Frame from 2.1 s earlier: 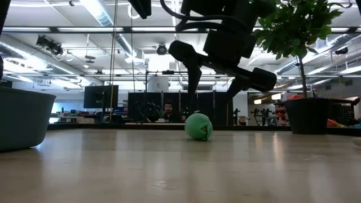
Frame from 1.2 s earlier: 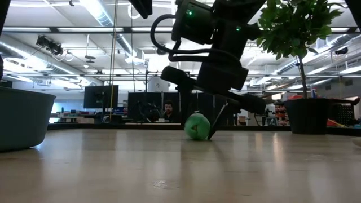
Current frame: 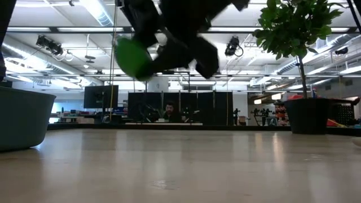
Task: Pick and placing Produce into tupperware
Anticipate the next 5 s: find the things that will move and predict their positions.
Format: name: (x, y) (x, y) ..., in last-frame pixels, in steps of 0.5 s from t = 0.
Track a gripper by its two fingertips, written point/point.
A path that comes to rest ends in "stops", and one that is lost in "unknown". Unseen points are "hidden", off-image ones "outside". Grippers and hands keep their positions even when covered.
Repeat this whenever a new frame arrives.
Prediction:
green toy vegetable: (133, 58) (91, 25) (41, 22) (7, 47) (5, 82) (5, 99) stops
robot's left gripper: (139, 34)/(144, 34) (139, 34)/(144, 34) (139, 34)/(144, 34) (139, 34)/(143, 34) (139, 34)/(144, 34) (139, 34)/(144, 34) (139, 34)/(144, 33) (140, 29)/(146, 25) outside outside outside
robot's right gripper: (140, 80)/(125, 64) outside (19, 8)/(33, 10) outside outside outside (168, 42)/(158, 64) outside outside outside outside

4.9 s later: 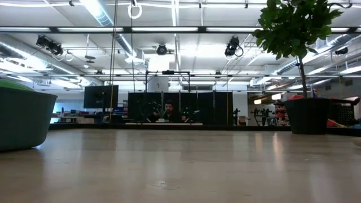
robot's right gripper: outside outside outside outside outside outside outside outside outside/(344, 41) outside/(127, 3) outside

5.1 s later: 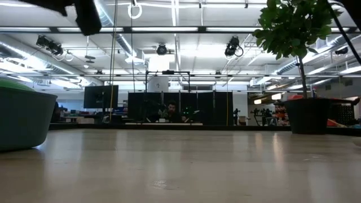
robot's left gripper: outside outside outside outside outside (189, 8)/outside (258, 21)/(238, 2) (337, 47)/(331, 36) outside outside outside

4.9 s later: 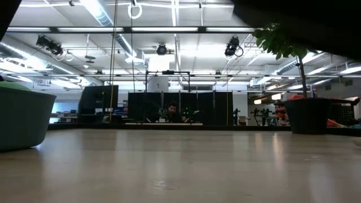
yellow toy produce with green top: hidden hidden hidden hidden hidden (320, 34) (184, 29) (48, 25) hidden hidden hidden
robot's left gripper: outside outside outside outside outside (344, 35)/outside (105, 13)/outside (42, 10)/outside outside outside outside

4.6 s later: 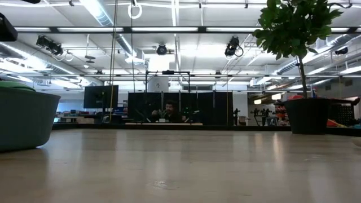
robot's left gripper: outside outside (21, 67)/outside (35, 64)/(19, 43) outside outside outside outside outside outside (95, 4)/outside
robot's right gripper: outside outside outside outside outside outside outside outside outside outside outside/(277, 9)

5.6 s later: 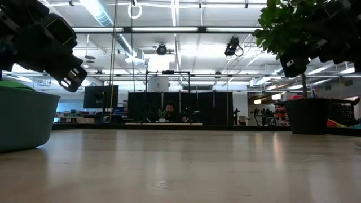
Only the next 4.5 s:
robot's left gripper: (81, 62)/(72, 52) (76, 77)/(67, 69) (75, 77)/(66, 69) (69, 24)/(56, 13) outside outside stops
robot's right gripper: (304, 25)/(282, 41) (288, 63)/(276, 77) (289, 65)/(277, 79) (297, 23)/(281, 40) (307, 2)/(289, 20) stops

